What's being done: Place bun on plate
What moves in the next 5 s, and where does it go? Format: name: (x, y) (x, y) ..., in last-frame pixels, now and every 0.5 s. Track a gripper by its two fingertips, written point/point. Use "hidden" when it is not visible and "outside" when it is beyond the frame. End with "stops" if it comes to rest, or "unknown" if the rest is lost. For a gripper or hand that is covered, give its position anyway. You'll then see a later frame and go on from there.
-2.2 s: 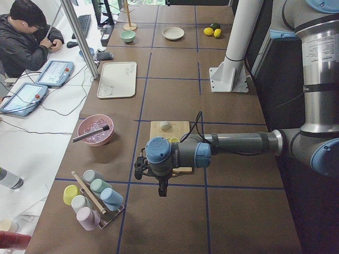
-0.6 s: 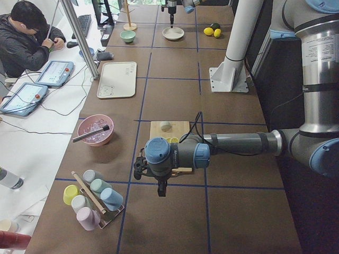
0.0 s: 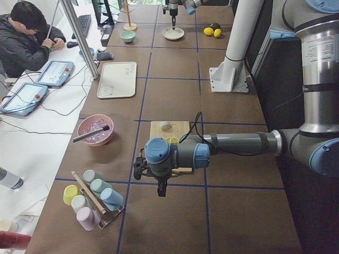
round cream plate: (173, 33) (172, 34) (171, 40) (171, 56) (172, 71) (171, 76) (171, 78) stops
robot's left gripper: (164, 192)/(166, 172) (165, 192)/(166, 173) (166, 193)/(167, 173) (166, 193)/(167, 173) (166, 193)/(167, 173) (166, 192)/(167, 173) (165, 192)/(167, 172) (164, 191)/(166, 172) (158, 186)/(161, 166) (151, 182)/(156, 163) (147, 183)/(154, 165)
robot's right gripper: (174, 30)/(174, 29) (173, 30)/(172, 30) (169, 33)/(169, 33) (169, 48)/(169, 48) (174, 67)/(174, 67) (174, 72)/(174, 71) (168, 65)/(170, 60) (161, 43)/(162, 36) (160, 22)/(159, 16) (168, 6)/(166, 1) (175, 2)/outside

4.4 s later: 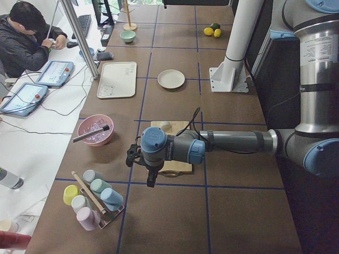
small white bun: (165, 125) (165, 125) (165, 125) (165, 125) (165, 125) (165, 125) (165, 125) (165, 119) (164, 98) (166, 87) (170, 83)
robot's left gripper: (153, 183)/(158, 164) (148, 182)/(154, 164) (147, 180)/(153, 162) (153, 155)/(155, 139) (161, 131)/(162, 118) (164, 129)/(165, 118) (165, 131)/(166, 121) (165, 126)/(165, 124) (163, 104)/(162, 103) (167, 83)/(167, 82) (172, 79)/(171, 78)
robot's right gripper: (165, 10)/(163, 4) (174, 2)/outside stops

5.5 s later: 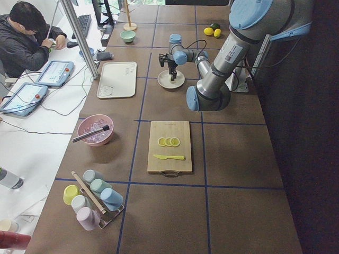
robot's left gripper: (173, 81)/(171, 75) (173, 81)/(171, 73) (173, 81)/(171, 73) (173, 80)/(171, 72) (171, 91)/(171, 81) (159, 117)/(164, 106) (147, 159)/(154, 143) (155, 183)/(160, 164) (158, 184)/(162, 165) stops

